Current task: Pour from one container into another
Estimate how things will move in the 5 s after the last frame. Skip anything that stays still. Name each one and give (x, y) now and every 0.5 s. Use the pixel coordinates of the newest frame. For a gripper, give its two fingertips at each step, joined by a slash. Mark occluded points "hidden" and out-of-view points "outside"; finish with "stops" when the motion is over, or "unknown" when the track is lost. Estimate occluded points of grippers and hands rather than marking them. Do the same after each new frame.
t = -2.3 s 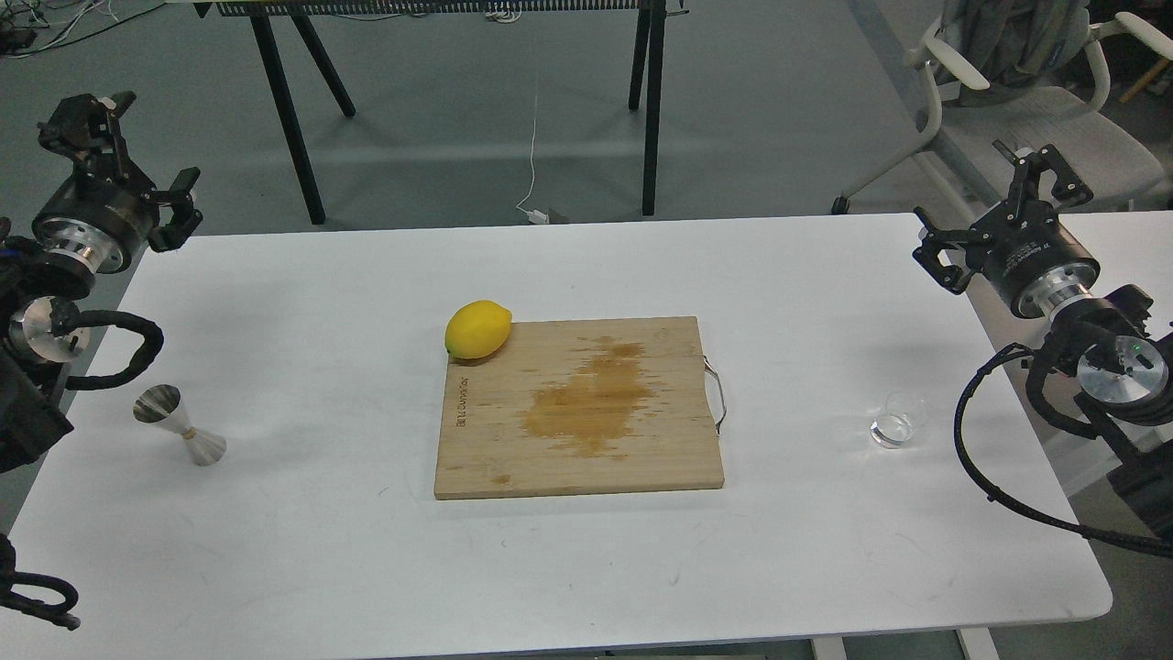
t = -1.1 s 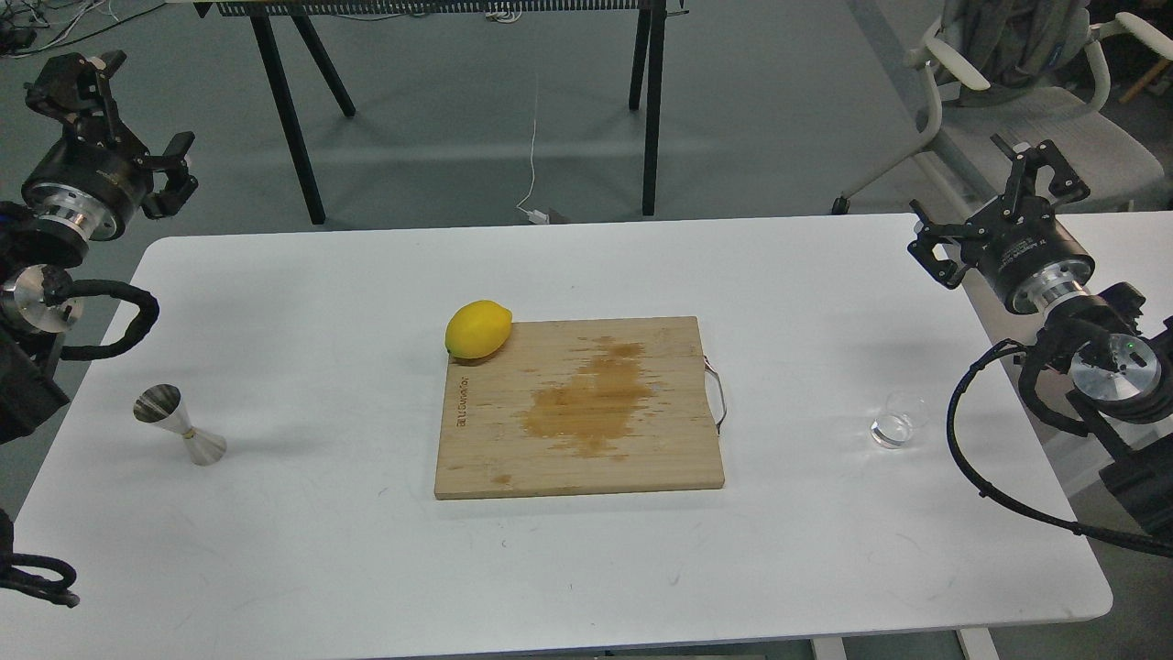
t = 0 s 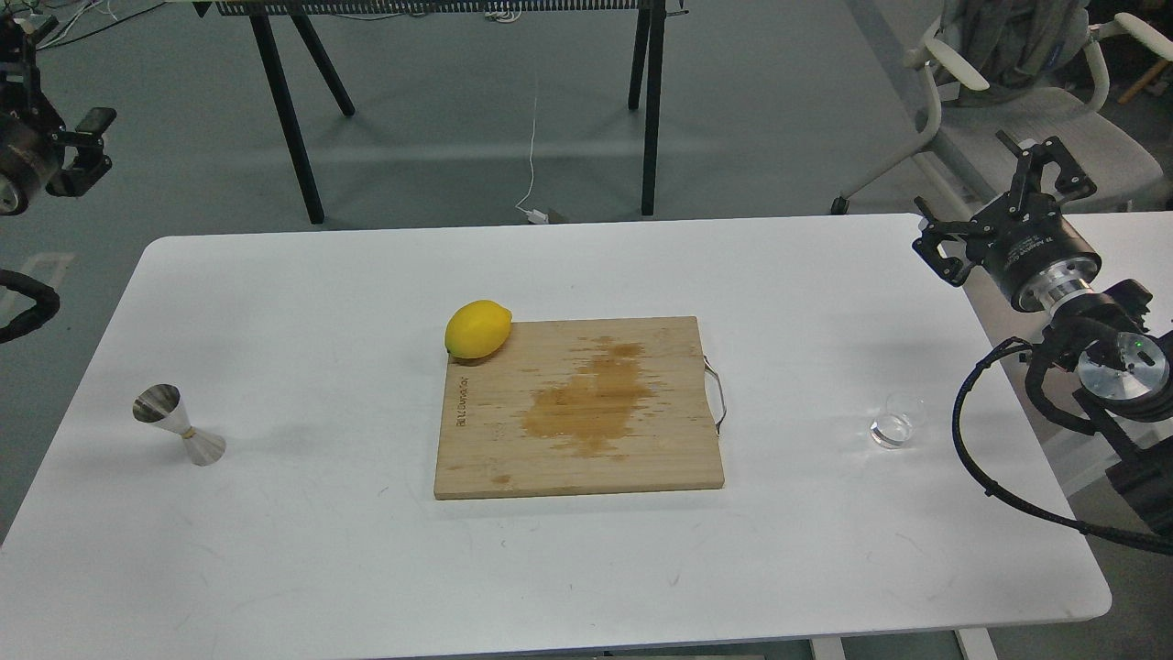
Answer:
robot's left gripper: (53, 27)/(102, 111) outside/(86, 45) outside/(139, 79) (191, 182)/(157, 223) (104, 184)/(60, 224) (72, 303)/(3, 322) (98, 413)/(20, 414) (174, 466)/(105, 458) (180, 450)/(110, 442) (194, 433)/(125, 426) (208, 429)/(144, 424)

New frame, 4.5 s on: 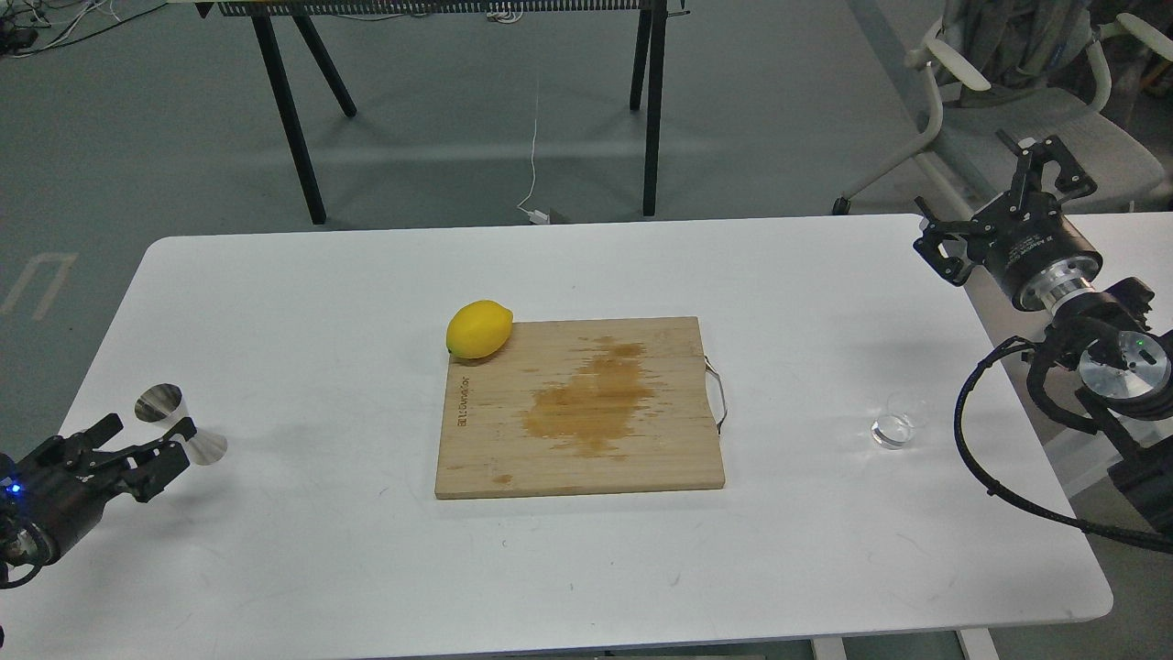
steel jigger: (180, 424) (180, 424) (180, 424) (170, 417) (161, 393) (158, 289) (230, 141) (457, 138) (609, 238) (606, 302) (588, 341)
robot's left gripper: (194, 433)/(126, 427) (211, 427)/(148, 422) (218, 421)/(166, 415) (203, 424)/(186, 422) (185, 410)/(185, 410) (178, 302)/(178, 302) (265, 99)/(265, 99) (513, 125)/(513, 125) (649, 277)/(649, 277) (633, 321)/(633, 321) (585, 350)/(585, 350)
robot's right gripper: (1003, 135)/(926, 196) (1003, 135)/(927, 196) (1003, 135)/(927, 196) (1008, 135)/(931, 196) (1008, 134)/(932, 196) (1014, 129)/(937, 191) (1037, 118)/(958, 182) (1048, 127)/(970, 190) (1059, 143)/(983, 205) (1071, 143)/(994, 206) (1071, 141)/(994, 204)

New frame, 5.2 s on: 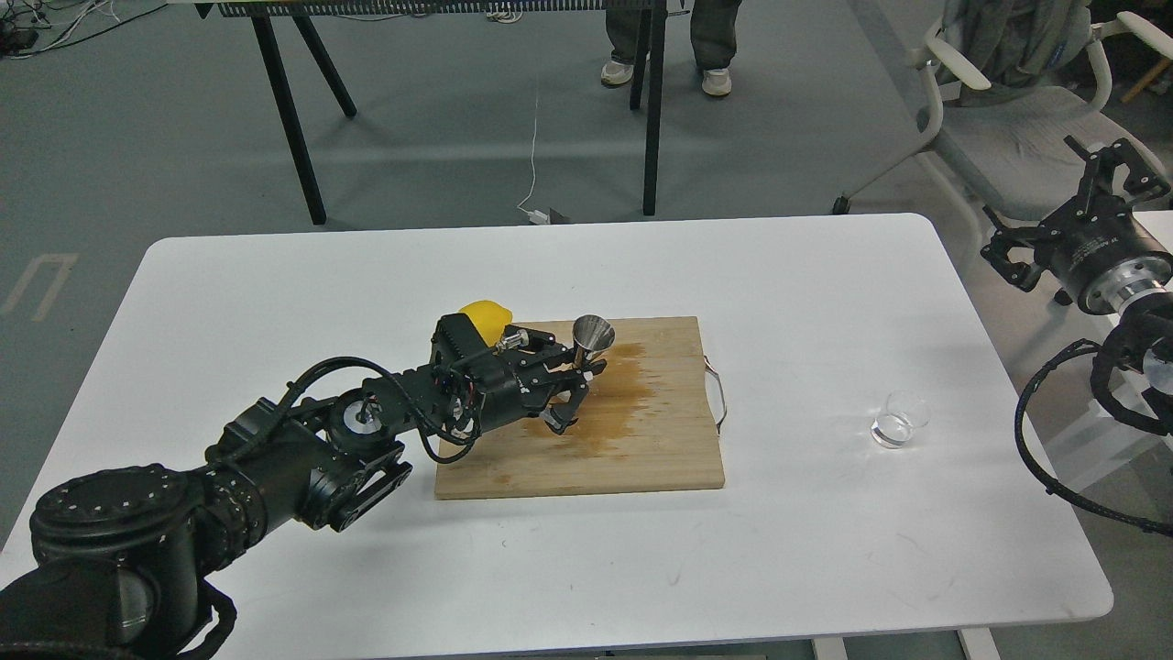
steel jigger: (586, 356) (601, 354) (598, 367) (590, 381) stops
robot's left gripper: (598, 367)/(598, 367) (617, 367)/(617, 367) (618, 385)/(610, 374) (623, 400)/(599, 366) (622, 408)/(589, 363) (619, 414)/(585, 368) (620, 420)/(587, 374) (622, 417)/(588, 370) (633, 419)/(600, 371) (606, 413)/(573, 366) (557, 401)/(524, 355)

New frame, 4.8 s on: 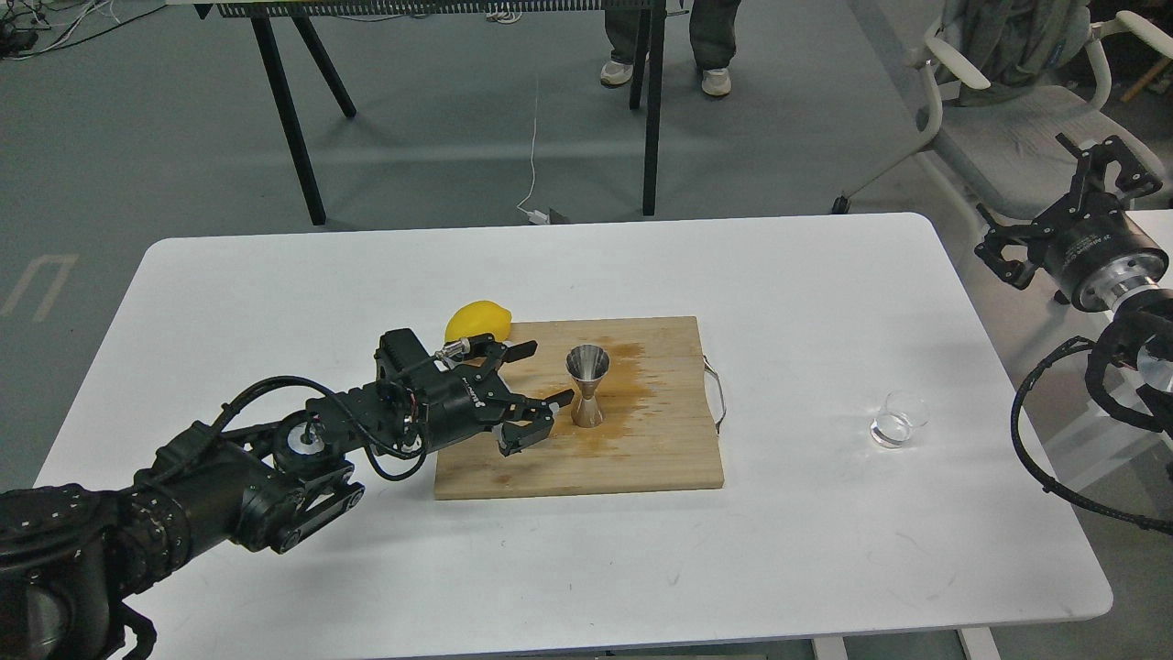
robot's left gripper: (575, 406)/(542, 359) (487, 342)/(448, 302) (331, 95)/(290, 112) (255, 29)/(271, 95) (225, 10)/(260, 88) outside/(253, 79) outside/(219, 71) outside/(207, 68) outside/(200, 62) outside/(186, 53) outside/(184, 48)
robot's right gripper: (1064, 138)/(988, 202) (1064, 130)/(987, 194) (1052, 117)/(977, 183) (1018, 128)/(953, 198) (967, 165)/(954, 241) (1006, 286)/(1050, 336) (989, 363)/(1033, 410) (989, 350)/(1011, 412) (1006, 284)/(958, 359) (1010, 319)/(975, 393) (953, 382)/(996, 431)

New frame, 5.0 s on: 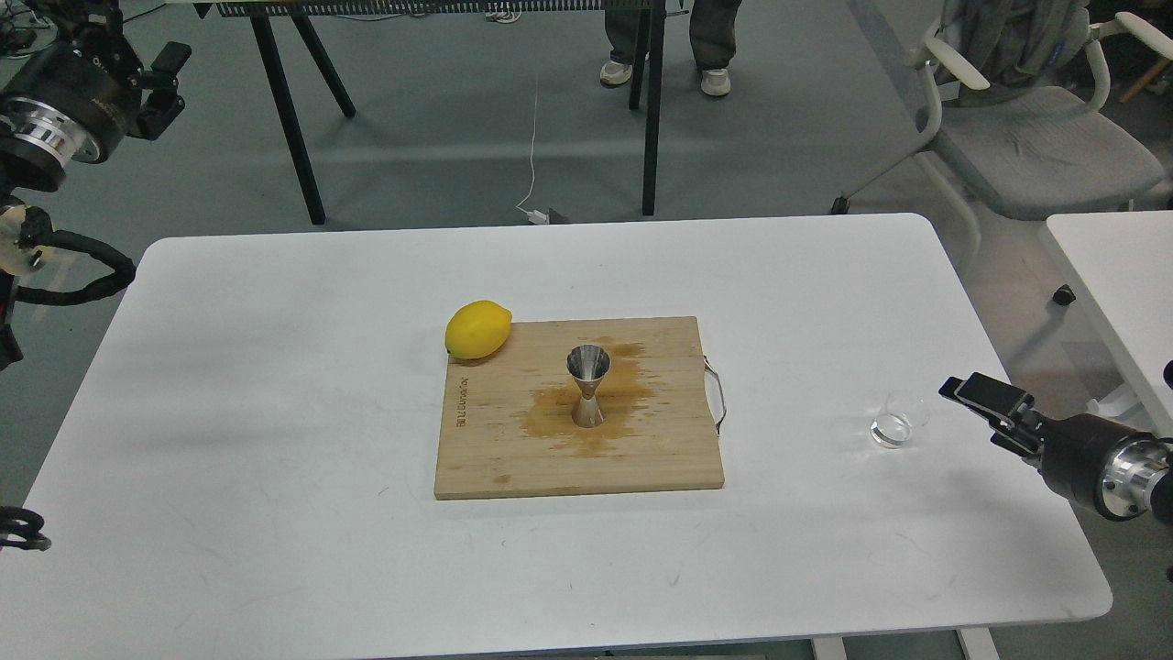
small clear glass beaker: (898, 422) (898, 422) (898, 422) (898, 422) (898, 422) (901, 420) (905, 410) (882, 373) (796, 372) (744, 385) (681, 395)
robot's left gripper: outside/(184, 48) outside/(175, 42) outside/(156, 38) outside/(143, 35) outside/(142, 35) outside/(140, 34) outside/(139, 33) outside/(138, 33) outside/(137, 33) outside/(123, 29) outside/(117, 24)
robot's right gripper: (951, 382)/(995, 430) (910, 418)/(970, 438) (865, 429)/(924, 439) (860, 431)/(914, 434) (868, 425)/(911, 423) (880, 426)/(902, 424) (894, 419)/(896, 419) (872, 376)/(874, 376) (785, 375)/(786, 376) (736, 388)/(737, 388) (671, 405)/(673, 405)

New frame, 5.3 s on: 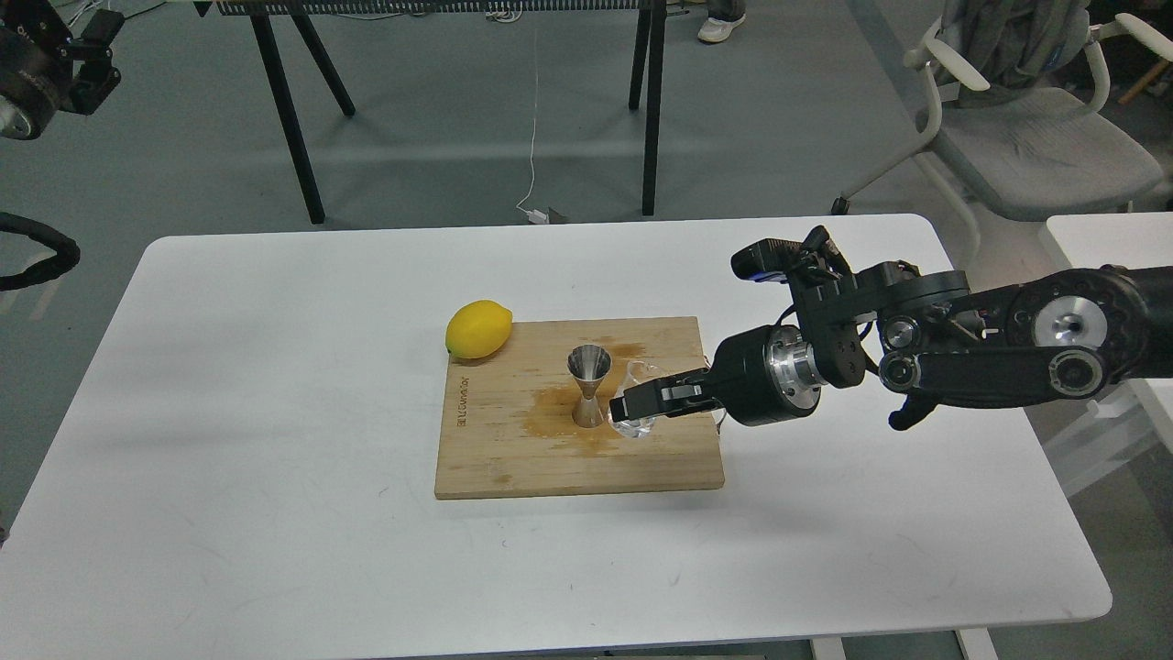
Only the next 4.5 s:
small clear glass beaker: (636, 400) (588, 395) (558, 390) (554, 380) (563, 373) (572, 370) stops
robot's right gripper: (629, 409)/(631, 409) (580, 406)/(582, 406) (553, 399)/(554, 399) (546, 388)/(547, 388) (558, 368)/(559, 369) stops

